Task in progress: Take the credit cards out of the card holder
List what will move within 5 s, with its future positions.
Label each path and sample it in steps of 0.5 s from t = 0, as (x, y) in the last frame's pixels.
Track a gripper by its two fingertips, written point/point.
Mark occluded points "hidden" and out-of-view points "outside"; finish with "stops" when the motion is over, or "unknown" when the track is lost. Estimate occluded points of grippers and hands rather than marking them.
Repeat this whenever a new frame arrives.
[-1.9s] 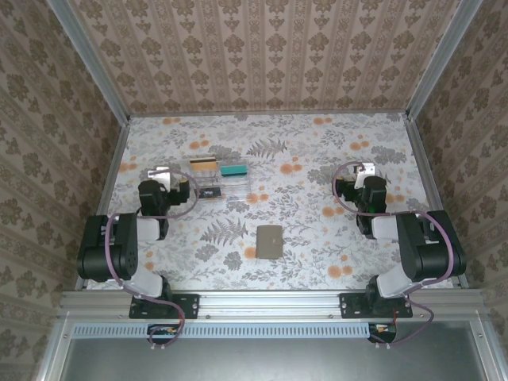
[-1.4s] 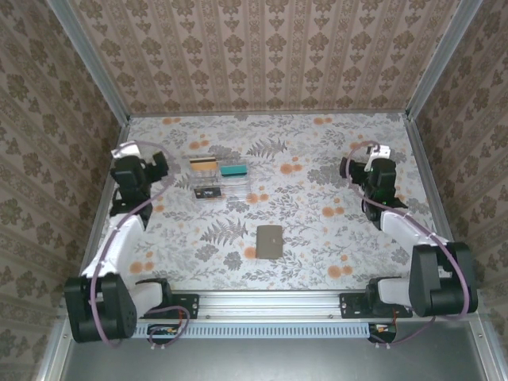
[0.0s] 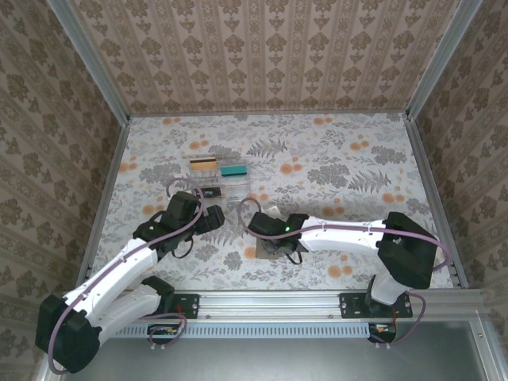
grey-brown card holder: (269, 241) (269, 241) (266, 240) (259, 238) (254, 237) (251, 236) (249, 236) (252, 236) (252, 237) stops
robot's left gripper: (192, 223)/(218, 214) (191, 225)/(217, 216) (201, 228)/(227, 221) (231, 223)/(231, 223) (245, 223)/(245, 222) (212, 217)/(231, 205) (209, 220)/(229, 208) (218, 224)/(235, 215) (228, 226)/(239, 221) (235, 233)/(245, 228) (241, 233)/(251, 229)
robot's right gripper: (271, 240)/(281, 236) (269, 244)/(281, 238) (274, 239)/(274, 239) (267, 236)/(268, 235) (263, 232)/(263, 232) (253, 226)/(253, 226) (274, 222)/(274, 222) (276, 231)/(290, 228) (278, 232)/(279, 232) stops

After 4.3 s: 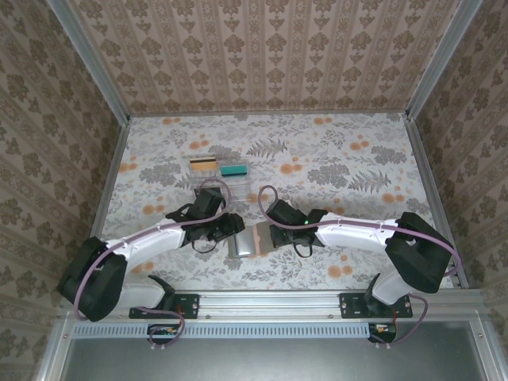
robot's left gripper: (232, 231)/(242, 227) (240, 234)/(249, 229) (249, 233)/(257, 229) (234, 232)/(244, 229) (233, 239)/(242, 236) (236, 238)/(251, 233) (238, 236)/(260, 229) stops
robot's right gripper: (279, 233)/(279, 233) (279, 233)/(279, 233) (278, 232)/(279, 232) (279, 233)/(279, 233) (279, 233)/(279, 233) (279, 233)/(279, 233) (278, 235)/(283, 234) (277, 224)/(290, 223) (278, 227)/(292, 225) (279, 231)/(286, 230) (280, 235)/(284, 234)

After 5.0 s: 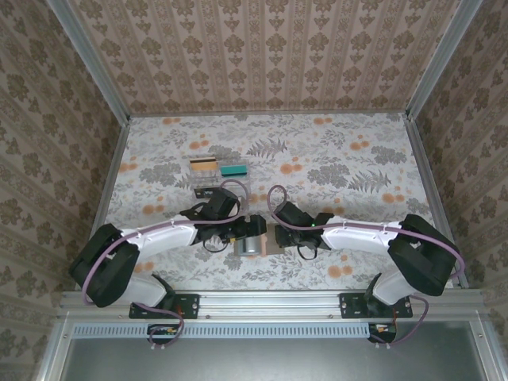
robot's left gripper: (242, 235)/(264, 230) (249, 234)/(270, 229) (257, 233)/(276, 228) (277, 227)/(295, 223) (271, 228)/(291, 223) (262, 223)/(283, 217) (237, 224)/(255, 217) (241, 238)/(243, 237) (241, 242)/(241, 242) stops
robot's right gripper: (280, 235)/(284, 234) (279, 236)/(285, 235) (283, 236)/(291, 235) (300, 232)/(309, 233) (285, 241)/(288, 241) (268, 242)/(270, 242) (268, 243)/(271, 242) (256, 238)/(260, 237) stops

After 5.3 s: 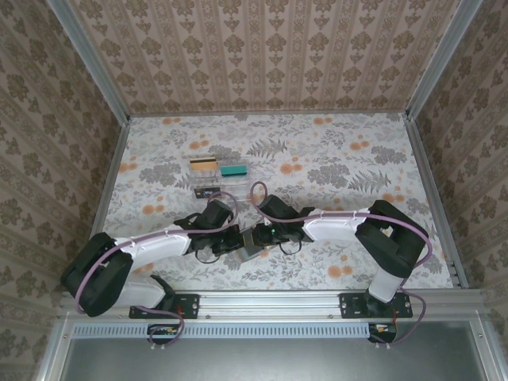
robot's left gripper: (242, 245)/(242, 245) (243, 244)/(243, 244) (241, 245)/(241, 245) (235, 246)/(238, 245) (234, 252)/(234, 252) (235, 247)/(235, 247) (236, 247)/(236, 247) (235, 246)/(235, 246) (238, 233)/(238, 233) (240, 238)/(240, 238) (242, 237)/(242, 237)
robot's right gripper: (255, 239)/(260, 239) (259, 237)/(260, 237) (263, 236)/(264, 236) (265, 237)/(265, 237) (261, 234)/(262, 234) stops

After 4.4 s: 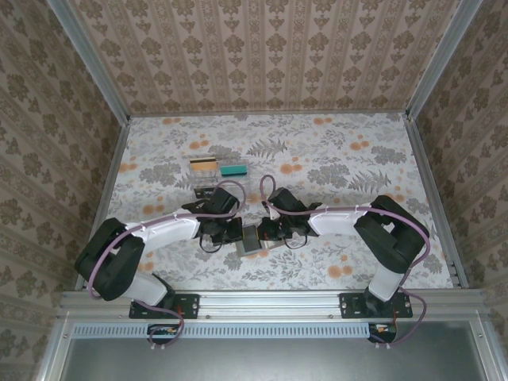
black credit card: (251, 239) (254, 238) (256, 237) (258, 236) (260, 236) (267, 231) (275, 225) (269, 212) (263, 199) (257, 192) (252, 192)
robot's left gripper: (240, 238)/(240, 238) (242, 237)/(242, 237) (242, 237)/(242, 237) (242, 237)/(242, 237) (242, 237)/(242, 237) (241, 238)/(241, 238) (233, 224)/(247, 219) (241, 199)/(248, 192) (250, 195)/(254, 190) (255, 191)/(255, 191) (245, 191)/(245, 191)
robot's right gripper: (259, 236)/(259, 236) (260, 235)/(261, 235) (266, 234)/(266, 234) (263, 235)/(268, 235) (267, 233)/(267, 233) (280, 226)/(280, 226) (282, 222)/(282, 222) (276, 197)/(276, 197) (270, 189)/(271, 189) (270, 191)/(270, 191) (271, 192)/(284, 200)

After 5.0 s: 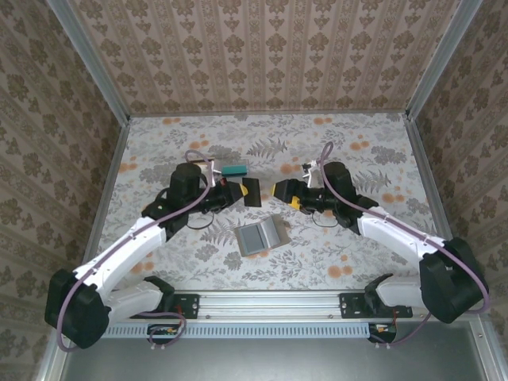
black credit card: (252, 192) (231, 199) (210, 206) (204, 207) (202, 207) (200, 206) (201, 205) (201, 205) (203, 201) (206, 196) (208, 193)
robot's left gripper: (245, 191)/(245, 191) (221, 189)/(221, 189) (216, 190)/(217, 190) (211, 197)/(211, 197) (207, 195)/(207, 195) (206, 197)/(206, 197) (206, 195)/(206, 195) (207, 196)/(207, 196) (207, 192)/(207, 197) (205, 186)/(206, 191) (204, 183)/(205, 188)
robot's right gripper: (271, 192)/(284, 200) (281, 193)/(300, 196) (293, 189)/(315, 187) (296, 185)/(319, 182) stops

